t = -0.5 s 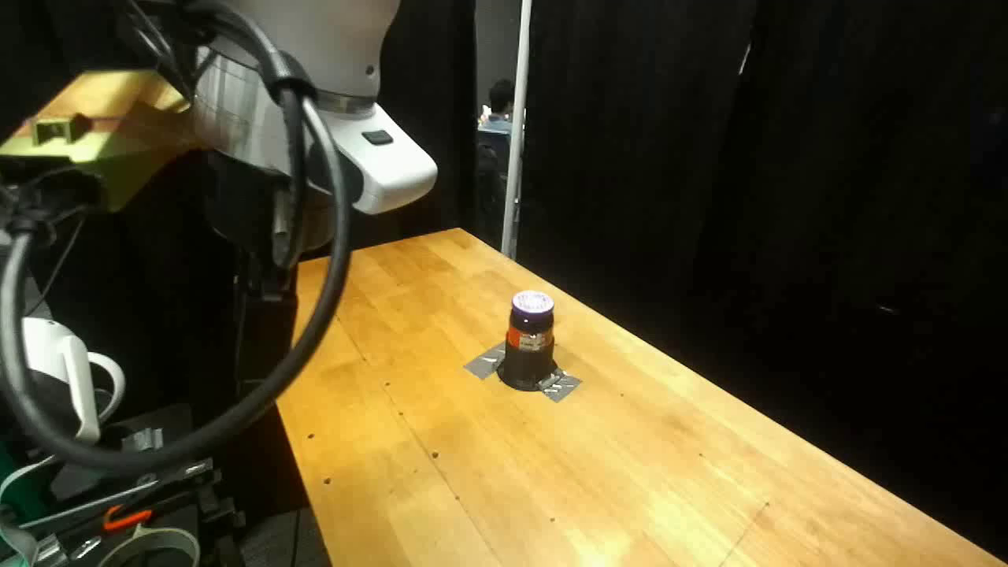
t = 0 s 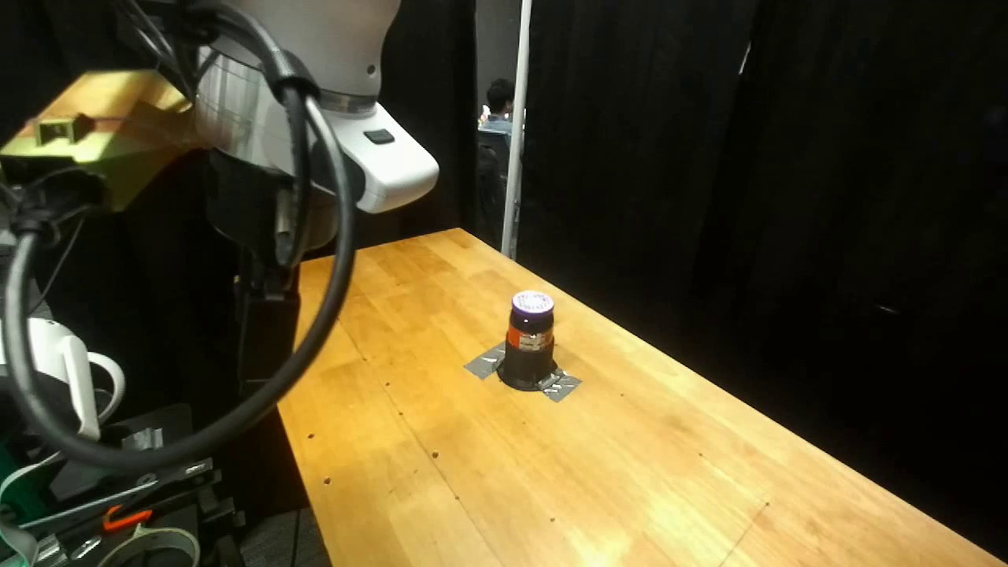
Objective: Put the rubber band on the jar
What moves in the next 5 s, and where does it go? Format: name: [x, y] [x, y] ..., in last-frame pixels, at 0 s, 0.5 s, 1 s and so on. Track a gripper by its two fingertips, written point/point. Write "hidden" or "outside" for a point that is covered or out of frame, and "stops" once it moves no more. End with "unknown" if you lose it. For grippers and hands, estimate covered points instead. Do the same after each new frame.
thin rubber band: [250, 359] [368, 328] [473, 300] [499, 297] [525, 293] [544, 291] [531, 300] [518, 308] [513, 321] [516, 335] [520, 341]
gripper: [259, 391]/[260, 313] [387, 376]/[357, 310] [497, 333]/[456, 287] [542, 326]/[499, 291] [569, 317]/[526, 287] [567, 312]/[524, 286] [553, 329]/[511, 304] [533, 333]/[489, 313] [535, 343]/[490, 323] [534, 356]/[490, 335] [524, 359]/[506, 349]

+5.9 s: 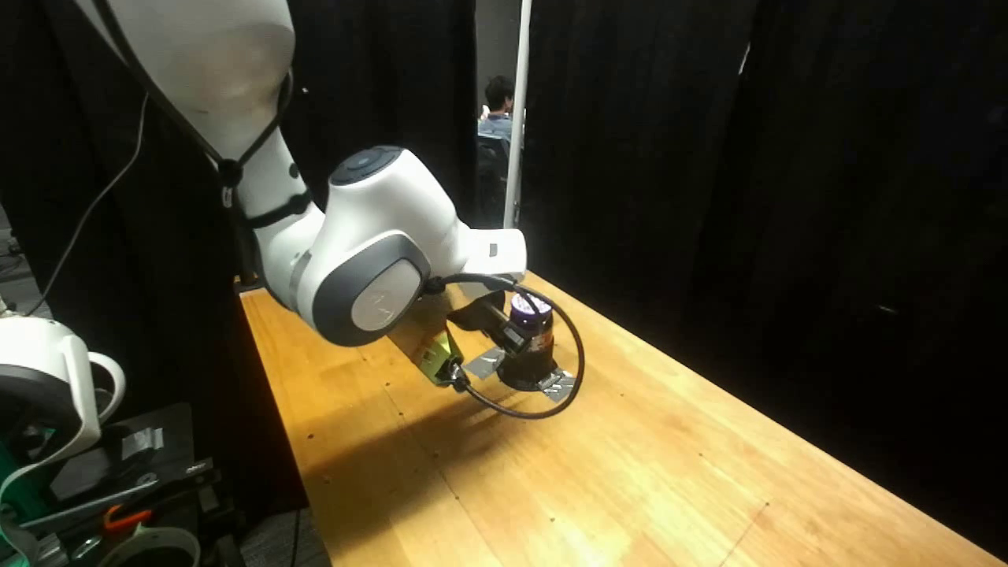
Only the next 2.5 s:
gripper: [519, 356]/[510, 349] [499, 340]/[492, 333] [493, 325]/[487, 319] [494, 316]/[488, 310] [495, 340]/[485, 331] [472, 403]/[442, 371]

